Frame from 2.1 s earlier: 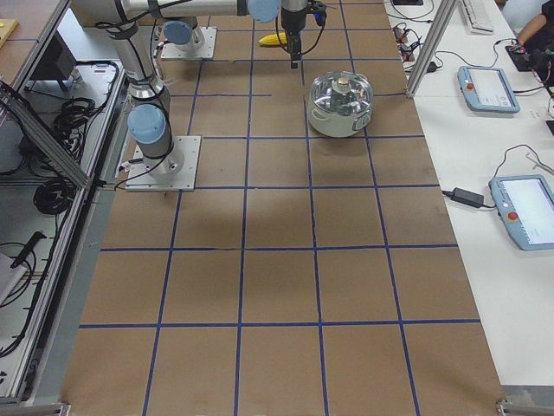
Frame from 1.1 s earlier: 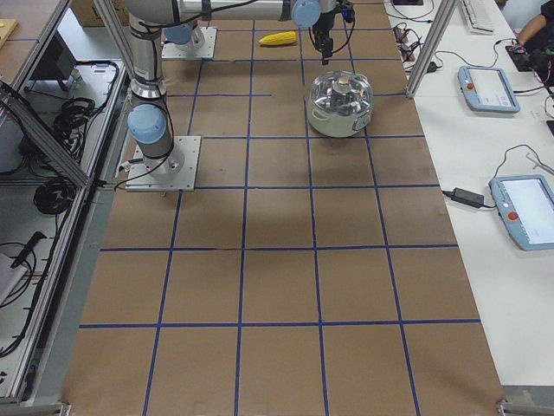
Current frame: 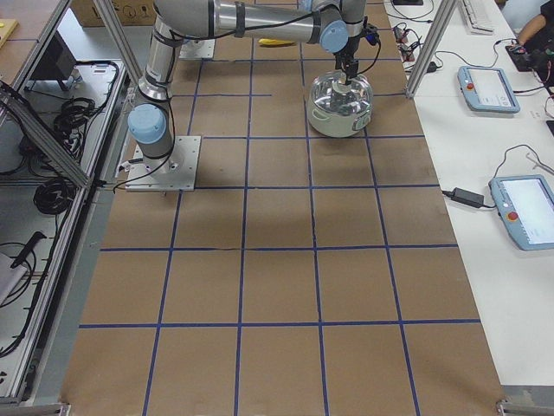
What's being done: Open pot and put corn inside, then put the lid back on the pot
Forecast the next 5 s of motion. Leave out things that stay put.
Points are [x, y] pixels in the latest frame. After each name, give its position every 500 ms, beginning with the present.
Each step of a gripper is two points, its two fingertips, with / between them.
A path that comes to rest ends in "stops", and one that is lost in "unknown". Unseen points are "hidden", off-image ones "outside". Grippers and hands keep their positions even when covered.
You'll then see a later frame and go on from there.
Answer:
glass pot lid: [341, 92] [341, 92] [341, 91] [343, 88] [340, 82] [321, 64] [311, 61] [303, 59] stops
left gripper: [349, 81]/[341, 73] [349, 84]/[341, 76] [349, 84]/[341, 77] [349, 80]/[343, 74] [345, 73]/[340, 69] [326, 57]/[322, 53] [316, 54]/[312, 49] [307, 51]/[304, 47] stops
right gripper: outside outside outside outside outside outside outside [284, 24]/[285, 17] [285, 28]/[285, 22] [286, 32]/[286, 26] [289, 36]/[289, 31]

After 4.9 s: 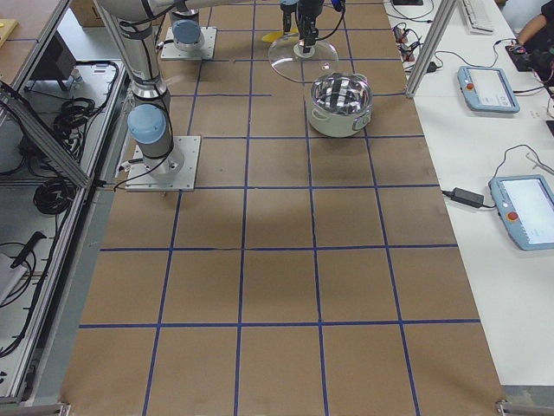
glass pot lid: [303, 59] [302, 62] [302, 66] [301, 69] [302, 70] [302, 71] [304, 73] [313, 73] [327, 73] [341, 73] [342, 77]
yellow corn cob: [280, 36] [299, 37] [318, 39] [334, 45] [338, 63] [341, 81] [341, 99] stops
left gripper: [307, 51]/[304, 47] [306, 55]/[303, 51] [305, 59]/[302, 54] [305, 62]/[301, 57] [305, 63]/[302, 58] [306, 64]/[302, 60] [307, 66]/[304, 62] [317, 67]/[313, 62] [331, 66]/[327, 62] [345, 66]/[340, 62] [347, 71]/[341, 67]
right gripper: [287, 36]/[287, 30] [305, 38]/[305, 33] [323, 40]/[323, 35] [337, 46]/[337, 41] [343, 63]/[343, 58] [348, 75]/[347, 69] [349, 77]/[348, 69] outside outside outside outside

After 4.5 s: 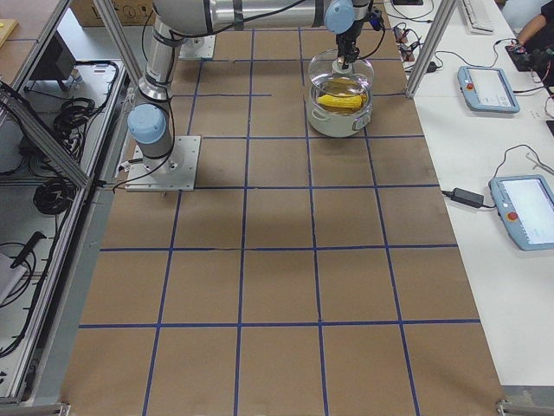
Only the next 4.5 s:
glass pot lid: [341, 73] [342, 78] [343, 82] [344, 86] [343, 87] [343, 88] stops
left gripper: [345, 66]/[340, 62] [347, 71]/[341, 67] [348, 77]/[342, 72] [349, 81]/[343, 77] [348, 82]/[342, 78] [348, 83]/[341, 79] [347, 84]/[341, 80] [347, 84]/[340, 79] [349, 82]/[340, 73] [351, 81]/[340, 69]

